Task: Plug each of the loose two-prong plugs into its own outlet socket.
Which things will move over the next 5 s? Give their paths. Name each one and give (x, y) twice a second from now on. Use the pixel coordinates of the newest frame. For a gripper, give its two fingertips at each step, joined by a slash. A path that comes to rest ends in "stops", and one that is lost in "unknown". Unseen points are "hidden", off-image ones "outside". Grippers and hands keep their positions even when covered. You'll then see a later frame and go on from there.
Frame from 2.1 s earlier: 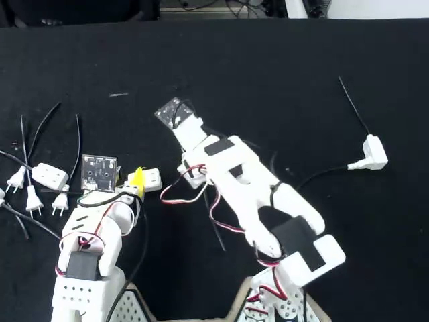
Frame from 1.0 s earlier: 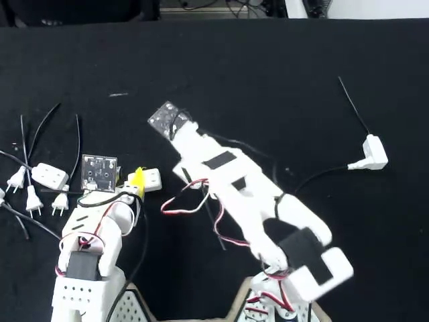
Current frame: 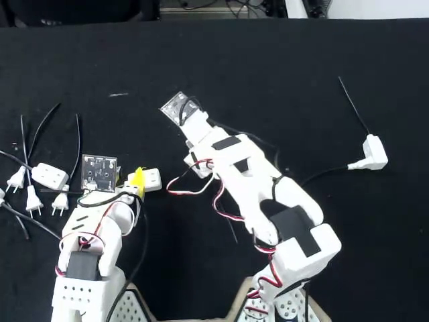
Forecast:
left gripper: (141, 168)/(118, 170) (141, 168)/(118, 170) (141, 168)/(118, 170) (141, 168)/(118, 170) (141, 169)/(119, 170) (141, 169)/(120, 170) (142, 169)/(121, 169) (142, 168)/(121, 168) (147, 166)/(125, 166) stops
right gripper: (192, 153)/(201, 146) (176, 185)/(184, 176) (177, 189)/(185, 180) (176, 186)/(184, 177) (165, 186)/(172, 177) (151, 187)/(157, 178) (148, 188)/(155, 179) (154, 189)/(161, 180) (157, 191)/(164, 181) stops

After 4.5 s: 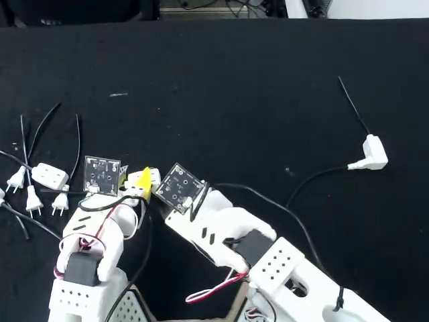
white outlet socket with black cord: (144, 181) (144, 181) (144, 181) (144, 181) (144, 181) (144, 181) (144, 181) (144, 181) (144, 181) (148, 186) (159, 197)
white two-prong plug with black cord: hidden hidden (164, 187) (163, 187) (165, 185) (170, 181) (177, 175) (189, 170) (193, 172) hidden hidden
left gripper: (147, 168)/(127, 167) (146, 169)/(125, 168) (145, 169)/(123, 169) (148, 170)/(127, 169) (149, 169)/(128, 167) (138, 164)/(117, 165) (126, 159)/(105, 161) (116, 157)/(95, 160) (118, 161)/(98, 164) (123, 169)/(104, 171) (139, 182)/(121, 184)
right gripper: (157, 191)/(164, 181) (159, 188)/(166, 179) (157, 189)/(164, 180) (156, 190)/(163, 181) (157, 187)/(165, 179) (161, 181)/(169, 173) (167, 172)/(176, 166) (180, 165)/(190, 160) (190, 171)/(201, 165) (200, 174)/(210, 168) (207, 175)/(217, 170)

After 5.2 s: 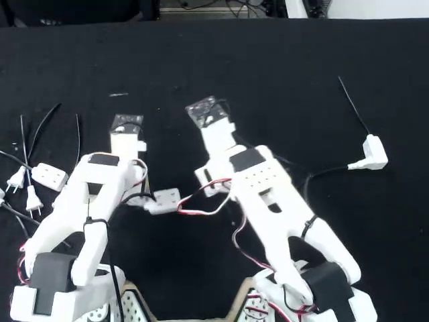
left gripper: (145, 188)/(127, 189) (116, 194)/(99, 196) (95, 201)/(77, 202) (101, 212)/(83, 212) (106, 217)/(89, 216) (111, 219)/(93, 217) (113, 221)/(95, 218) (113, 221)/(95, 218) (111, 220)/(93, 218) (98, 218)/(80, 219) (84, 218)/(67, 221)
right gripper: (210, 176)/(220, 170) (213, 185)/(223, 179) (208, 198)/(218, 192) (195, 216)/(204, 209) (186, 214)/(194, 207) (178, 206)/(187, 199) (175, 200)/(184, 193) (171, 195)/(180, 188) (164, 195)/(173, 189) (159, 188)/(168, 182) (162, 195)/(171, 188)

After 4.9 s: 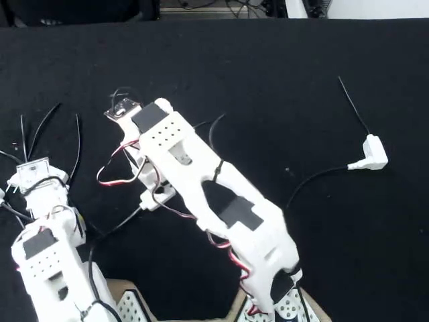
left gripper: (79, 217)/(62, 221) (104, 225)/(86, 223) (109, 226)/(91, 223) (109, 226)/(91, 223) (109, 226)/(91, 223) (109, 225)/(91, 221) (109, 223)/(91, 220) (109, 214)/(90, 210) (121, 216)/(103, 211) (138, 212)/(121, 206) (145, 203)/(127, 197)
right gripper: (161, 193)/(170, 187) (166, 200)/(175, 193) (165, 198)/(174, 191) (163, 189)/(172, 182) (171, 184)/(180, 178) (178, 193)/(187, 186) (184, 204)/(193, 197) (191, 211)/(200, 204) (201, 206)/(211, 200) (211, 199)/(221, 193) (215, 197)/(224, 191)

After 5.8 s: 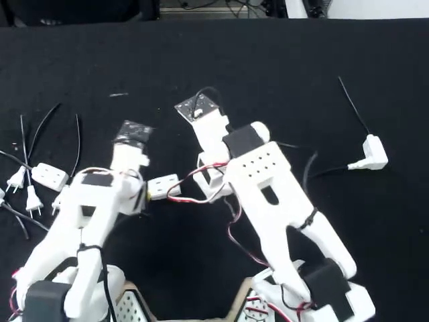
white outlet socket with black cord: (162, 187) (165, 181) (164, 176) (164, 176) (165, 177) (165, 177) (165, 177) (165, 177) (165, 180) (161, 182) (153, 187)
left gripper: (147, 195)/(130, 190) (162, 191)/(145, 186) (167, 186)/(149, 180) (137, 194)/(120, 191) (111, 209)/(93, 208) (110, 217)/(92, 217) stops
right gripper: (219, 196)/(228, 190) (220, 195)/(229, 189) (221, 195)/(230, 188) (209, 189)/(218, 183) (191, 179)/(200, 173) (176, 168)/(185, 162) (175, 168)/(184, 162) (176, 170)/(184, 163) (178, 174)/(186, 166) (169, 174)/(177, 166) (158, 178)/(165, 169)

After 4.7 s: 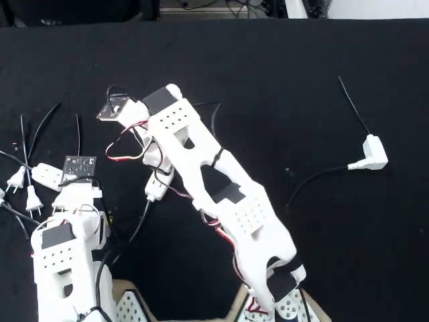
white outlet socket with black cord: (159, 183) (152, 188) (151, 190) (146, 202) stops
white two-prong plug with black cord: hidden hidden hidden hidden hidden hidden hidden hidden (219, 172) (231, 167) (231, 167)
left gripper: (110, 217)/(92, 217) (110, 217)/(92, 217) (110, 217)/(92, 217) (110, 217)/(92, 217) (110, 216)/(92, 216) (107, 203)/(90, 203) (108, 203)/(91, 202) (109, 203)/(92, 202) (115, 191)/(98, 189) (148, 194)/(131, 188) (157, 199)/(139, 193)
right gripper: (166, 174)/(173, 166) (157, 179)/(163, 171) (156, 182)/(163, 174) (168, 205)/(174, 197) (182, 203)/(189, 195) (200, 216)/(208, 208) (202, 201)/(211, 194) (204, 186)/(213, 180) (212, 171)/(222, 166) (224, 166)/(235, 162) (224, 166)/(235, 162)

